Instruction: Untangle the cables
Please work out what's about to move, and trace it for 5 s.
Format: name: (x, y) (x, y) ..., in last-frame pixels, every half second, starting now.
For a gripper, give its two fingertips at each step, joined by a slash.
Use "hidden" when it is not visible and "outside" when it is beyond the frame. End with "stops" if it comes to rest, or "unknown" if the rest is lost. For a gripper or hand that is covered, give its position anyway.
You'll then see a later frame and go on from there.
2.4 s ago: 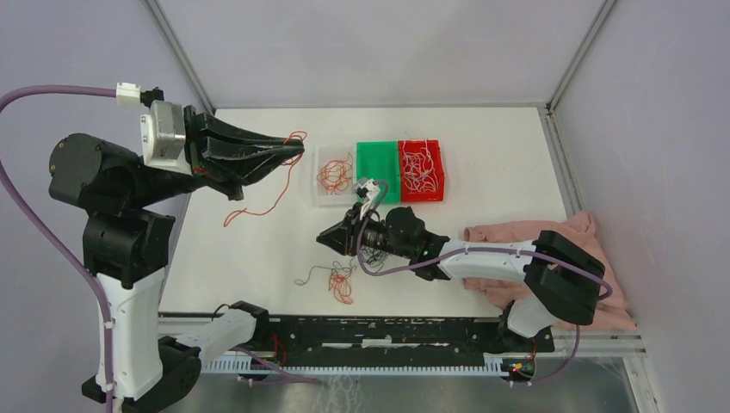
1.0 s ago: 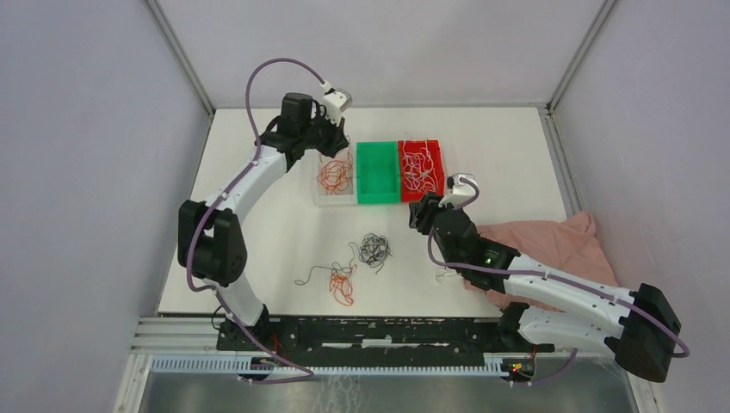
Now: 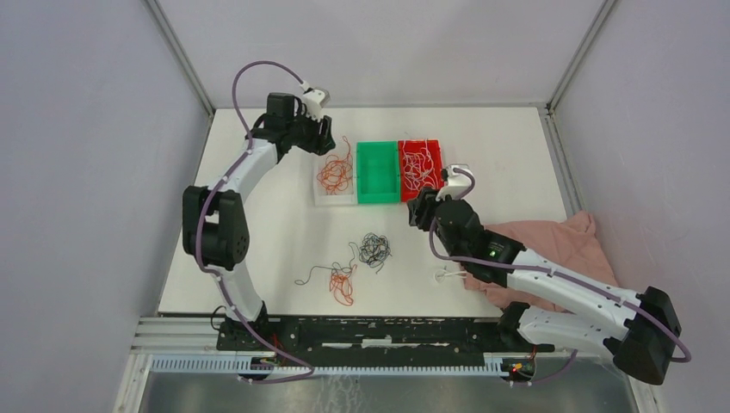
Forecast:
orange cable: (341, 285) (341, 285) (341, 285) (348, 283) (351, 259) (341, 214) (332, 176) stops
robot's left gripper: (323, 139)/(336, 146) (310, 147)/(329, 159) (296, 160)/(315, 172) (298, 162)/(316, 175) (306, 182)/(318, 196) (303, 187)/(315, 204) (284, 171)/(306, 186) (286, 170)/(307, 186) (298, 194)/(311, 214) (318, 259)/(320, 282) (319, 262)/(320, 278)
robot's right gripper: (409, 200)/(427, 199) (357, 246)/(370, 236) (341, 300)/(350, 287) (354, 285)/(354, 285) (360, 232)/(360, 232) (343, 154)/(343, 154) (334, 153)/(334, 153) (331, 167)/(340, 162) (335, 160)/(355, 148) (379, 196)/(400, 185) (386, 190)/(406, 181)

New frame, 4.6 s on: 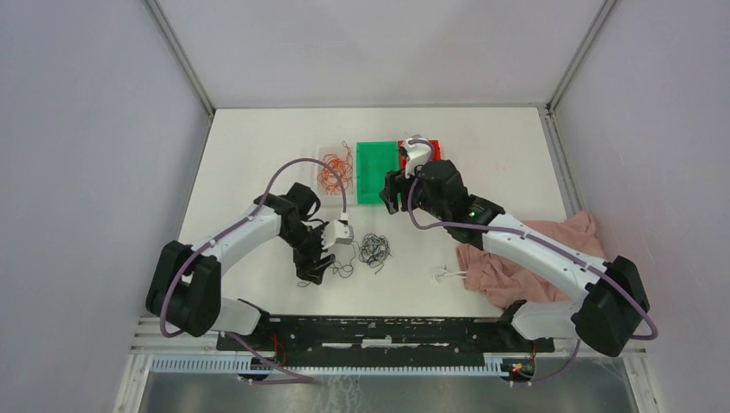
thin black cable: (341, 267) (341, 267) (344, 250) (349, 230) (343, 211) (329, 159) (329, 165) (336, 184) (332, 227) (334, 228) (330, 235)
tangled black cable bundle: (374, 251) (374, 251) (374, 251) (372, 248) (353, 242) (329, 219) (346, 232) (357, 239) (358, 247) (356, 245) (347, 247)
robot's left gripper: (319, 261)/(321, 282) (319, 263)/(320, 273) (312, 251)/(312, 251) (314, 207)/(314, 207) (313, 165)/(313, 165) (311, 103)/(311, 103) (299, 101)/(299, 101) (311, 135)/(311, 135) (323, 195)/(336, 221) (334, 207)/(342, 235) (338, 208)/(340, 213)
robot's right gripper: (381, 192)/(402, 182) (386, 189)/(406, 182) (384, 190)/(403, 182) (354, 210)/(368, 194) (340, 212)/(354, 194) (319, 227)/(332, 209) (329, 217)/(343, 203) (346, 209)/(346, 209) (341, 209)/(341, 209) (336, 214)/(336, 214) (333, 219)/(333, 219)

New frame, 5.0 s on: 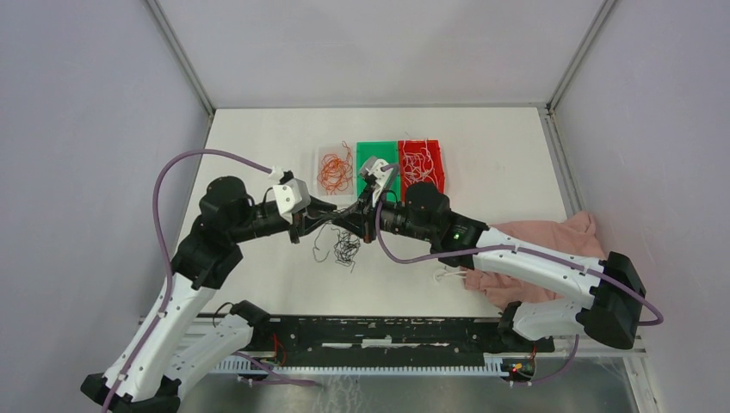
thin black cable: (330, 235) (331, 228) (325, 209) (333, 217) (325, 190) (324, 178) (329, 157) (354, 169) (373, 155) (385, 146) (380, 168)
tangled black cable bundle: (347, 248) (348, 246) (327, 227) (359, 244) (341, 236) (336, 248) (319, 242) stops
robot's left gripper: (338, 208)/(339, 212) (339, 203)/(339, 203) (339, 179)/(339, 179) (340, 175)/(340, 175) (343, 156)/(343, 156) (337, 132)/(337, 132) (327, 110)/(327, 110) (355, 139)/(355, 139) (381, 129)/(381, 129) (390, 113)/(390, 113) (380, 144)/(384, 147)
robot's right gripper: (333, 219)/(333, 219) (329, 221)/(333, 215) (323, 217)/(330, 207) (339, 204)/(346, 198) (328, 214)/(331, 212) (325, 223)/(328, 220) (337, 243)/(341, 240) (390, 194)/(400, 192) (437, 181)/(449, 182) stops

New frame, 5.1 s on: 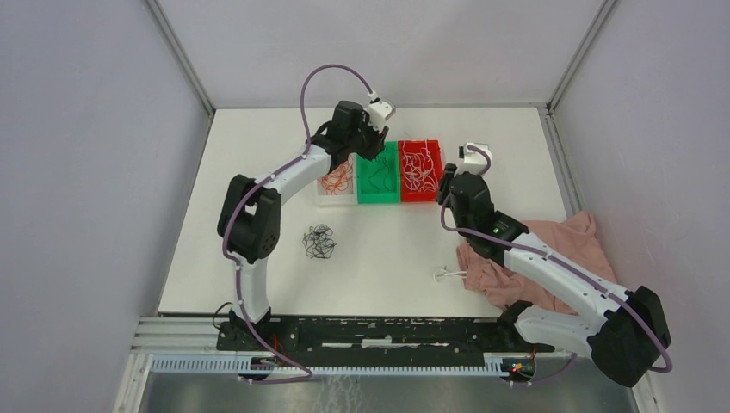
robot's left gripper: (379, 144)/(385, 149) (372, 155)/(381, 163) (322, 121)/(340, 131) (295, 140)/(311, 147) (290, 135)/(305, 143) (290, 133)/(305, 141) (293, 141)/(307, 148) (291, 138)/(306, 146) (291, 139)/(306, 147) stops
robot's right gripper: (442, 179)/(453, 179) (427, 177)/(441, 178) (390, 178)/(404, 175) (381, 160)/(388, 158) (372, 168)/(373, 168) (364, 154)/(380, 149) (396, 205)/(408, 200) (393, 210)/(404, 205) (398, 205)/(398, 205) (376, 165)/(376, 165) (383, 186)/(384, 185)

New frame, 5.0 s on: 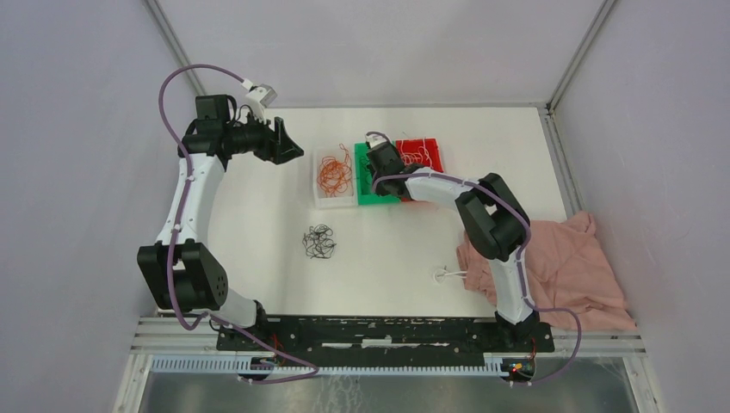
tangled black cable bundle: (319, 242) (319, 242) (319, 242) (319, 242) (319, 242) (319, 241) (316, 241) (310, 241) (304, 242) stops
robot's left gripper: (288, 144)/(303, 152) (288, 149)/(303, 157) (289, 157)/(303, 166) (289, 171)/(302, 182) (290, 196)/(301, 207) (287, 193)/(299, 204) (290, 196)/(300, 210) (297, 220)/(301, 233) (301, 216)/(303, 221) (304, 218)/(305, 222) (303, 211)/(303, 211)
robot's right gripper: (382, 186)/(384, 185) (366, 159)/(376, 157) (370, 172)/(371, 172) (367, 163)/(383, 158) (322, 216)/(331, 212) (321, 229)/(326, 228) (316, 223)/(316, 223) (309, 212)/(309, 212) (306, 219)/(306, 219) stops

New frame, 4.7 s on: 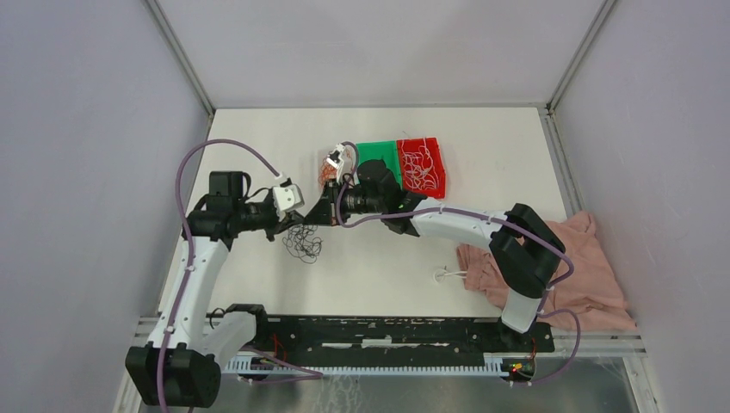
tangled black cable bundle: (302, 243) (305, 236) (311, 235) (315, 233) (314, 227) (321, 230) (330, 236) (349, 225) (341, 213) (327, 218) (324, 222)
robot's left gripper: (305, 219)/(305, 220) (304, 209)/(304, 209) (307, 210)/(307, 210) (308, 198)/(308, 198) (308, 181)/(308, 181) (305, 163)/(305, 163) (295, 141)/(295, 141) (254, 80)/(254, 80) (277, 105)/(277, 105) (281, 114)/(281, 114) (279, 113)/(279, 113)
robot's right gripper: (304, 222)/(304, 222) (306, 217)/(312, 215) (320, 212)/(328, 209) (310, 222)/(318, 217) (300, 228)/(307, 221) (310, 231)/(317, 226) (337, 247)/(342, 245) (349, 253)/(360, 247) (342, 237)/(357, 222) (334, 233)/(349, 214) (319, 228)/(323, 222)

